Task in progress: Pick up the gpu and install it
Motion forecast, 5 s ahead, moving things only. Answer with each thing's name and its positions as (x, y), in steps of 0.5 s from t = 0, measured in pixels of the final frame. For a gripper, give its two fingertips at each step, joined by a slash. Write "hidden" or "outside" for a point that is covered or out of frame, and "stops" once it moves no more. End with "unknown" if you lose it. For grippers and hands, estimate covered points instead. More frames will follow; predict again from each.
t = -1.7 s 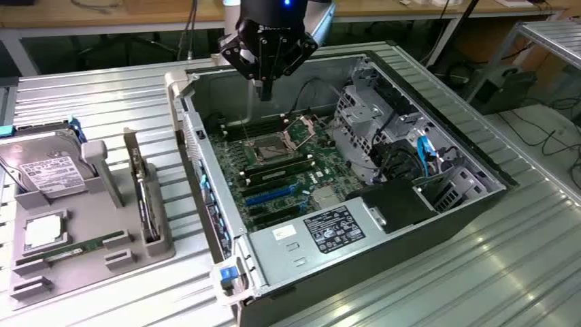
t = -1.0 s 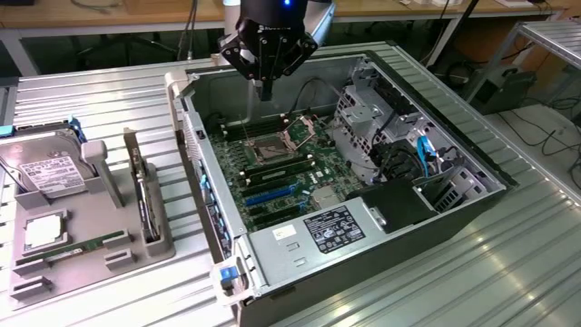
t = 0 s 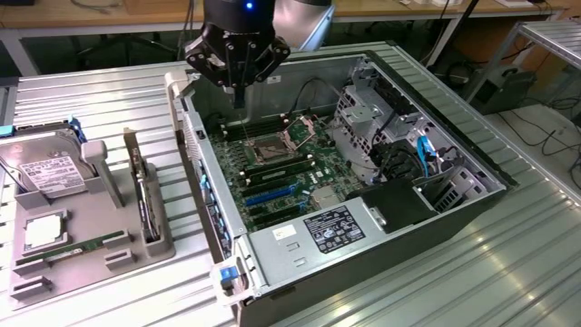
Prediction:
gripper: (285, 104)/(284, 104) (270, 108)/(270, 108) (254, 112)/(254, 112) (237, 118)/(237, 118) (220, 126)/(219, 126) (202, 134)/(201, 134) (198, 136)/(198, 136) (198, 136)/(198, 136) (198, 136)/(198, 136) (203, 136)/(193, 137) (207, 138)/(188, 139)

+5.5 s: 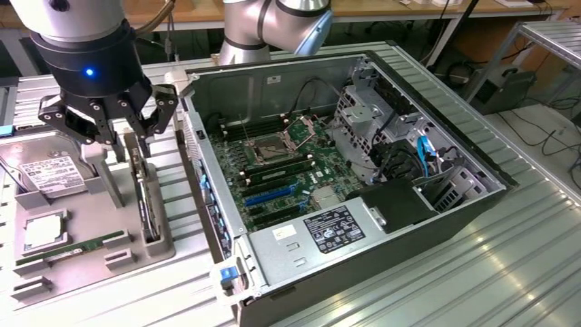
gripper: (206, 142)/(187, 144) (205, 147)/(187, 149) (204, 153)/(186, 155) (204, 159)/(186, 160) (203, 164)/(186, 166) (204, 171)/(186, 172) (205, 174)/(188, 176) (205, 175)/(188, 177) (205, 177)/(189, 178) (205, 180)/(189, 182) (205, 182)/(189, 184)

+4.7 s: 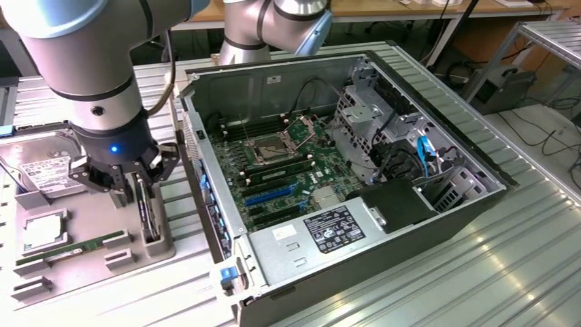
graphics card: (143, 191) (143, 191) (143, 191) (143, 191) (142, 190) (142, 189) (142, 188) (139, 182) (136, 173) (132, 163) (129, 154)
gripper: (205, 182)/(189, 183) (205, 182)/(189, 184) (202, 183)/(192, 184) (202, 183)/(192, 184) (202, 183)/(192, 184) (202, 183)/(192, 184) (201, 181)/(191, 183) (200, 176)/(190, 178) (199, 165)/(188, 167) (197, 154)/(186, 156) (197, 143)/(185, 145)

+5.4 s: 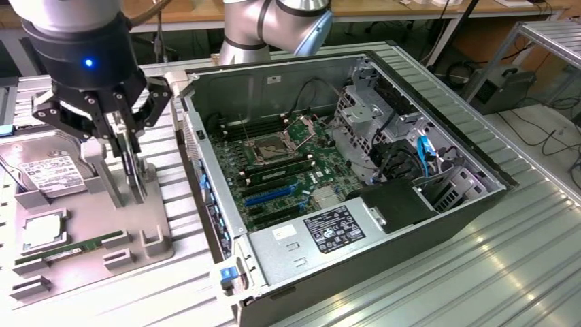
graphics card: (126, 146) (124, 135) (124, 124) (131, 113) (151, 105) (173, 101) (195, 100) (222, 101) (247, 103) (265, 104) (279, 105)
gripper: (197, 135)/(185, 136) (197, 124)/(185, 126) (199, 113)/(187, 115) (209, 101)/(196, 103) (227, 94)/(213, 95) (244, 90)/(231, 91) (262, 89)/(249, 91) (282, 88)/(269, 90) (305, 92)/(294, 93) (322, 97)/(311, 98) (339, 102)/(329, 103)

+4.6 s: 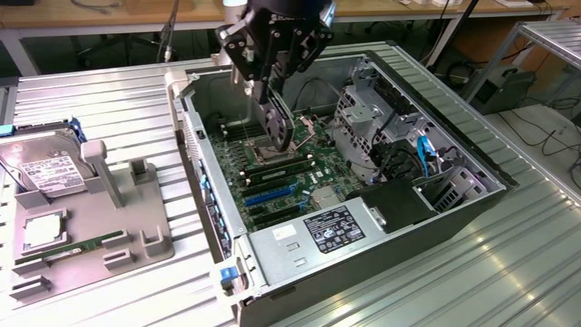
graphics card: (269, 104) (282, 105) (299, 106) (310, 108) (314, 108) (314, 108) (314, 108) (314, 108) (313, 108) stops
gripper: (325, 98)/(315, 99) (342, 103)/(332, 104) (355, 106)/(345, 108) (368, 110)/(358, 111) stops

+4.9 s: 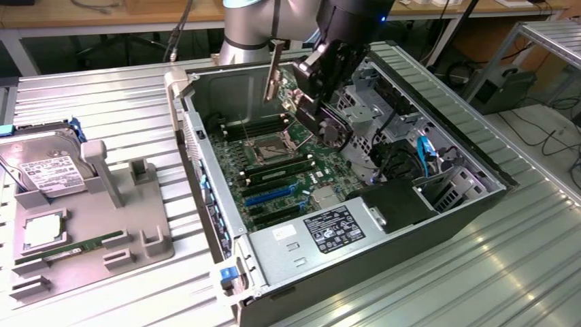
graphics card: (310, 107) (308, 107) (306, 108) (305, 109) (304, 111) (304, 113) (303, 115) (303, 116) (302, 119) (302, 121) (301, 124)
gripper: (366, 110)/(358, 113) (365, 110)/(359, 115) (364, 111)/(359, 116) (364, 112)/(360, 117) (363, 113)/(361, 119) (362, 114)/(361, 120) (362, 114)/(362, 121) (362, 115)/(362, 122) (361, 116)/(363, 123) stops

